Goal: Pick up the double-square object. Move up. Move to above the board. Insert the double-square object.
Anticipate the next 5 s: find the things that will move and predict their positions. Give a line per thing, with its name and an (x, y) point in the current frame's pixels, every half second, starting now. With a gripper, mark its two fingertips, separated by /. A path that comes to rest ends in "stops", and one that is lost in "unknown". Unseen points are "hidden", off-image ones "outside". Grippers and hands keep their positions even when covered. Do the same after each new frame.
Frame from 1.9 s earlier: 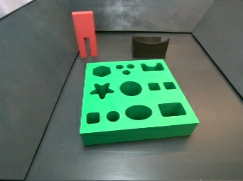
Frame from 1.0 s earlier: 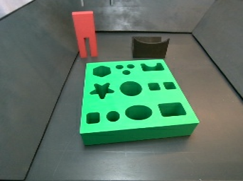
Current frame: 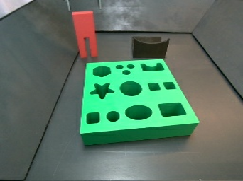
red double-square peg: (85, 34) (86, 34) (87, 34) (87, 34) (87, 34) (87, 34) (85, 34) (84, 32) (83, 25) (84, 9) (83, 0)
gripper: (99, 9)/(73, 10) (101, 13)/(74, 14) (102, 19)/(76, 21) (101, 18)/(76, 20) (101, 17)/(75, 20) (95, 23)/(81, 24) (90, 24)/(79, 24) (90, 23)/(78, 24) (88, 13)/(76, 14) outside outside

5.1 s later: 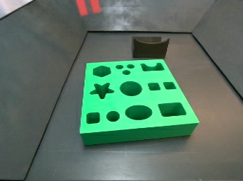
red double-square peg: (82, 0) (82, 0) (94, 0) (114, 0) (120, 0) (128, 0) (144, 6) (160, 18) (173, 34) (177, 47) (170, 53)
gripper: outside outside outside outside outside outside outside outside (186, 12)/(167, 14) (189, 33)/(171, 36) (180, 41)/(162, 43)

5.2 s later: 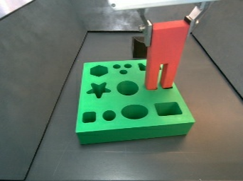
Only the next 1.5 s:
red double-square peg: (166, 54) (164, 62) (162, 70) (161, 74)
gripper: (176, 41)/(158, 44) (172, 59)/(153, 61) (172, 60)/(154, 62) (171, 64)/(155, 66)

